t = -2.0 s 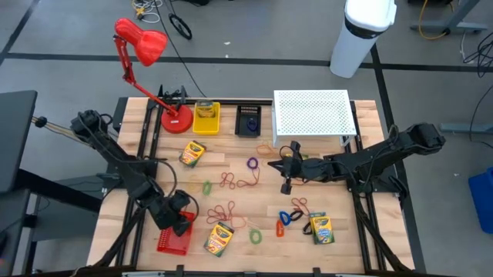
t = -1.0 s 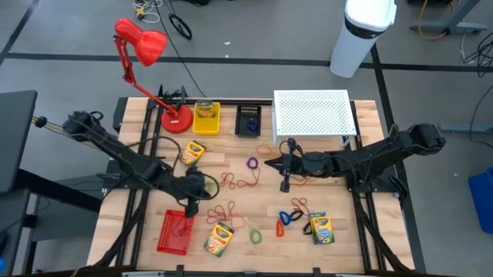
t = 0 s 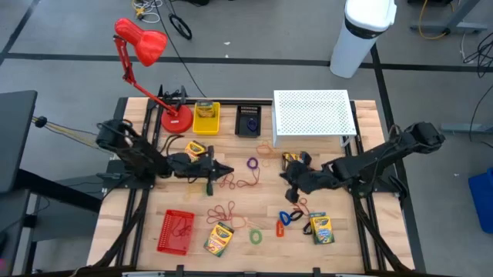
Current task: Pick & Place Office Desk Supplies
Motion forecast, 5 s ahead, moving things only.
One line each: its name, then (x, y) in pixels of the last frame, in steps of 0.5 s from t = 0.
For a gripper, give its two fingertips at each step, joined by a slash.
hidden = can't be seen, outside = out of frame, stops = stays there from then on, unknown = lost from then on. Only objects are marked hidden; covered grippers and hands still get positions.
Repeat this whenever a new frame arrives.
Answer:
blue hair tie: (285, 218) (285, 218) (284, 218) (283, 218) (273, 212) (258, 185) hidden hidden hidden hidden hidden
robot's left gripper: (234, 170)/(234, 170) (243, 180)/(243, 180) (244, 186)/(244, 186) (243, 189)/(243, 189) (230, 181)/(230, 181) (229, 179)/(229, 179) (229, 179)/(229, 179) (230, 180)/(230, 181) (230, 181)/(230, 181) stops
robot's right gripper: (280, 177)/(281, 176) (291, 219)/(293, 213) (284, 218)/(287, 212) (284, 216)/(285, 214) (272, 210)/(273, 209) (258, 181)/(258, 180) (249, 123)/(250, 122) (247, 111)/(248, 111) (247, 116)/(249, 115) (244, 115)/(247, 111) (246, 121)/(246, 120)

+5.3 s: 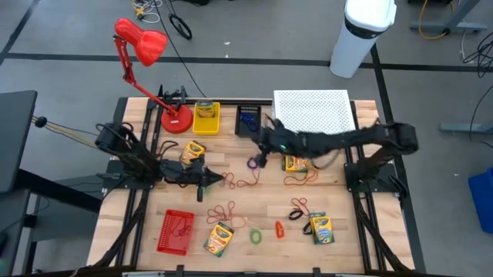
yellow crayon box: (295, 162) (295, 162) hidden (295, 162) (294, 163) (289, 164) (283, 165) (284, 165) (277, 170) stops
robot's left gripper: (224, 177)/(224, 178) (216, 164)/(216, 164) (215, 167)/(215, 168) (214, 170)/(215, 171) (216, 171)/(217, 172) stops
robot's right gripper: (252, 140)/(252, 139) (266, 149)/(266, 148) (276, 166)/(277, 164) (301, 168)/(308, 159) (313, 157)/(314, 156) (300, 167)/(300, 167) (298, 159)/(299, 158) (299, 156)/(300, 155) (284, 169)/(284, 169) (278, 175)/(282, 171) (272, 177)/(283, 166)

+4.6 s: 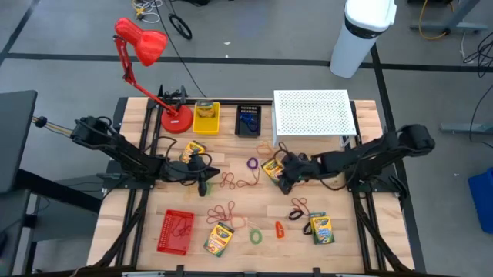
yellow crayon box: (275, 171) (275, 171) (274, 171) (273, 171) (271, 171) (260, 172) (253, 173) (250, 172) (246, 169) (242, 164) (238, 159)
robot's left gripper: (220, 171)/(220, 172) (220, 171)/(220, 173) (220, 173)/(220, 174) (220, 173)/(220, 174) (220, 166)/(221, 168) (226, 164)/(228, 168) (242, 168)/(243, 174) (242, 171)/(243, 174) (242, 172)/(242, 172) (242, 168)/(242, 168) (235, 162)/(235, 162)
robot's right gripper: (278, 177)/(282, 171) (271, 177)/(284, 165) (270, 175)/(284, 164) (269, 178)/(282, 167) (270, 177)/(280, 167) (258, 183)/(266, 168) (253, 182)/(260, 165) (251, 183)/(256, 166) (250, 182)/(256, 165) (247, 182)/(255, 163) (251, 183)/(256, 169)

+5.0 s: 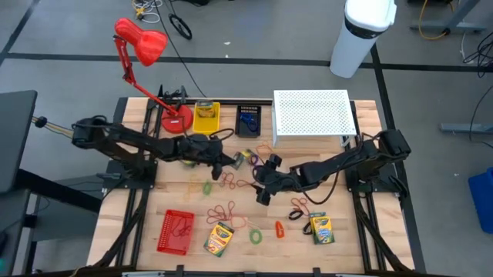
yellow crayon box: (238, 159) (232, 163) (227, 166) (219, 162) (218, 156) (211, 142) (212, 152) (215, 148) (217, 148) stops
looped red rubber band: (227, 181) (227, 181) (227, 181) (223, 172) hidden (214, 157) (214, 161) (214, 170) (214, 175) stops
robot's left gripper: (235, 162)/(235, 162) (224, 175)/(224, 176) (222, 167)/(222, 167) (212, 160)/(212, 160) (212, 151)/(212, 151) (209, 141)/(209, 142) (210, 153)/(210, 153) (214, 156)/(214, 156) (215, 149)/(215, 149) (216, 141)/(216, 142) (218, 140)/(218, 142)
robot's right gripper: (251, 183)/(256, 169) (255, 174)/(255, 173) stops

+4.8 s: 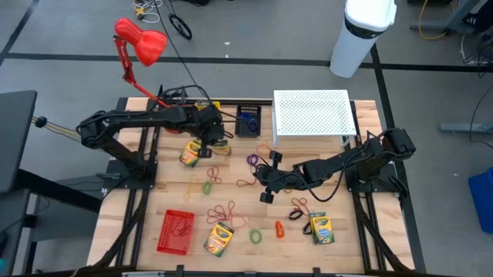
yellow crayon box: (220, 147) (219, 146) (218, 145) (217, 143) (216, 142) (213, 128) (208, 113) stops
robot's left gripper: (217, 142)/(217, 142) (218, 138)/(218, 143) (221, 135)/(220, 146) (224, 139)/(224, 150) (223, 142)/(222, 147) (215, 124)/(215, 130) (209, 110)/(208, 116) stops

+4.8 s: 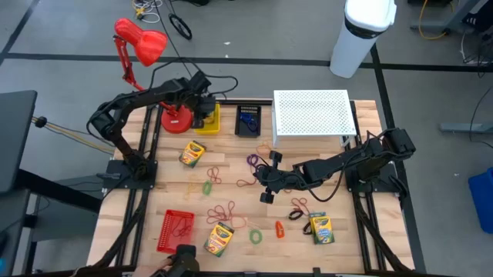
robot's left gripper: (208, 111)/(208, 116) (208, 109)/(207, 118) (206, 104)/(205, 114) (205, 109)/(206, 117) (206, 119)/(206, 120) (221, 127)/(221, 127) (224, 147)/(224, 147) (223, 155)/(223, 155) (223, 155)/(223, 155) (225, 157)/(225, 158) (226, 161)/(226, 168)

